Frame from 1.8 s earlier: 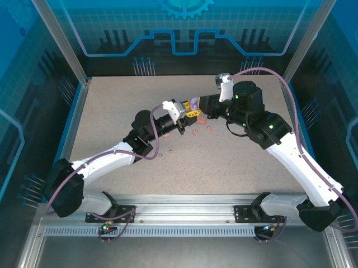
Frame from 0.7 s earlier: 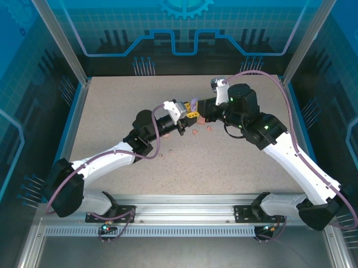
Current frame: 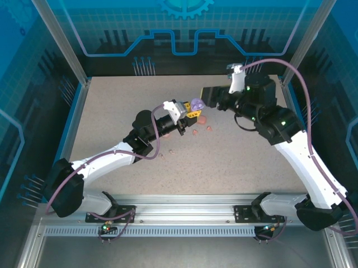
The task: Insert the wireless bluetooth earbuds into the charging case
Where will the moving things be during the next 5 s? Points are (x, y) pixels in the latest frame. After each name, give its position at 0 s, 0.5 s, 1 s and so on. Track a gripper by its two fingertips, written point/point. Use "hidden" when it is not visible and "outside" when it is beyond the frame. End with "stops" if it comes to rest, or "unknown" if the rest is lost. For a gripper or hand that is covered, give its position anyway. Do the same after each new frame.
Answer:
purple round charging case: (197, 104) (197, 106) (199, 109) hidden hidden hidden (238, 133) stops
robot's left gripper: (198, 106)/(200, 110) (197, 107)/(200, 111) (199, 109)/(201, 113) (210, 116)/(213, 119) (239, 132)/(241, 133) (241, 132)/(246, 131) (235, 134)/(240, 132) (229, 135)/(239, 132) (211, 129)/(227, 127) (169, 116)/(186, 112) (145, 108)/(160, 101)
robot's right gripper: (203, 90)/(216, 89) (190, 87)/(203, 87) (199, 99)/(210, 99) (225, 99)/(242, 106) (236, 96)/(256, 106) (240, 91)/(260, 101) (238, 89)/(258, 100) (235, 90)/(256, 100) (236, 90)/(256, 99) (220, 107)/(238, 114) (198, 109)/(215, 114)

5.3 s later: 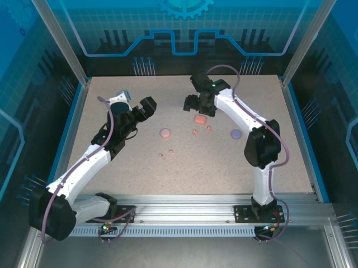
coral rectangular charging case: (200, 119) hidden hidden (200, 119) (200, 119) (200, 119) (200, 119) (200, 119) (200, 118) (200, 121) (199, 127)
robot's left gripper: (137, 109)/(152, 100) (120, 111)/(133, 99) (127, 117)/(138, 105) (140, 116)/(152, 105) (148, 116)/(161, 105) (149, 115)/(162, 105) (151, 115)/(164, 105) (155, 116)/(169, 106) (162, 128)/(174, 121) (178, 136)/(190, 132) (190, 140)/(198, 138)
robot's right gripper: (189, 109)/(205, 113) (166, 122)/(181, 122) (173, 121)/(190, 122) (193, 111)/(209, 115) (192, 117)/(208, 121) (193, 119)/(206, 122) (193, 119)/(206, 123) (195, 120)/(205, 122) (195, 119)/(204, 122) (197, 124)/(205, 129) (194, 130)/(203, 136)

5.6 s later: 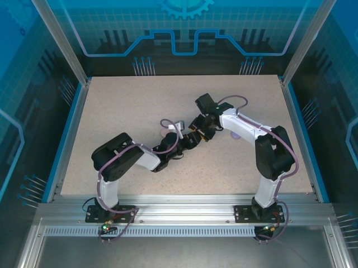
coral rectangular charging case: (199, 133) (198, 132) (198, 131) (197, 129) (197, 126) (198, 124) (198, 125) (199, 125) (199, 125) (200, 123) (201, 120)
robot's left gripper: (195, 136)/(200, 134) (196, 133)/(199, 132) (196, 134)/(199, 133) (192, 126)/(194, 126) (196, 127)/(198, 128) (196, 127)/(198, 127) (197, 127)/(199, 127) (198, 127)/(200, 127) (199, 126)/(201, 127) (199, 126)/(201, 127) (196, 126)/(204, 128)
robot's right gripper: (193, 130)/(201, 137) (192, 129)/(200, 135) (195, 117)/(207, 129) (212, 114)/(223, 122) (206, 121)/(215, 124) (200, 125)/(209, 127) (208, 127)/(216, 129) (205, 127)/(210, 128) (203, 126)/(205, 127) (203, 127)/(203, 127) (205, 124)/(205, 124)

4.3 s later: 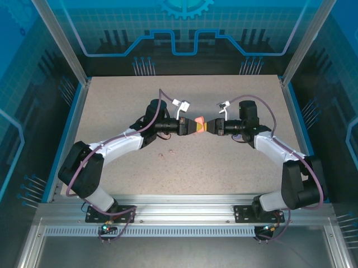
coral rectangular charging case: (199, 125) (200, 121) (200, 121) (198, 124) (197, 126) (196, 127) (195, 127) (190, 122) (182, 110) (175, 97) (167, 86)
robot's left gripper: (199, 126)/(201, 127) (198, 126)/(203, 128) (189, 116)/(198, 121) (189, 123)/(196, 128) (190, 124)/(195, 127) (191, 127)/(194, 129) (192, 130)/(194, 130) (190, 127)/(191, 127) (176, 110)/(178, 111) (177, 97)/(180, 99) (166, 88)/(170, 90)
robot's right gripper: (202, 127)/(203, 127) (203, 125)/(203, 125) (206, 122)/(206, 122) (201, 126)/(201, 126) (201, 127)/(201, 127) (199, 127)/(199, 127) (199, 127)/(199, 127) (204, 121)/(210, 118) (205, 122)/(216, 123) (200, 129)/(213, 132) (193, 126)/(205, 129)

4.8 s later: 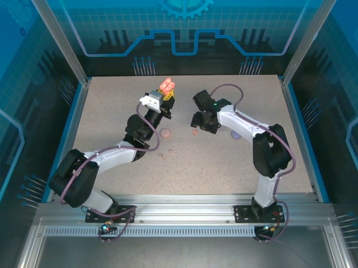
coral rectangular charging case: (167, 86) (166, 85) (165, 84) (165, 84) (164, 84) (164, 84) (163, 83) (163, 82) (170, 85) (177, 88) (178, 88)
robot's left gripper: (167, 89)/(171, 90) (165, 86)/(169, 88) (165, 86)/(169, 88) (165, 86)/(169, 88) (165, 86)/(169, 88) (165, 86)/(169, 88) (164, 85)/(168, 87) (162, 83)/(166, 85) (168, 87)/(172, 90) (178, 90)/(181, 93) (181, 88)/(184, 91)
robot's right gripper: (196, 125)/(208, 129) (192, 127)/(203, 131) (191, 129)/(201, 132) (191, 129)/(199, 132) (191, 131)/(198, 133) (192, 131)/(197, 133) (195, 130)/(199, 131) (200, 114)/(204, 116) (207, 84)/(212, 86) (199, 72)/(203, 72) (187, 80)/(190, 79)

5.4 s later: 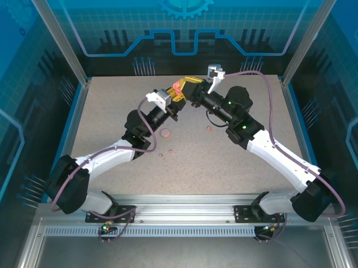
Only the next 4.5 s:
robot's right gripper: (182, 80)/(185, 79) (179, 84)/(182, 83) (178, 86)/(181, 85) (179, 87)/(182, 86) (179, 88)/(182, 87) (180, 88)/(182, 87) (179, 89)/(184, 88) (179, 87)/(184, 86) (177, 87)/(186, 86) (209, 79)/(221, 82)

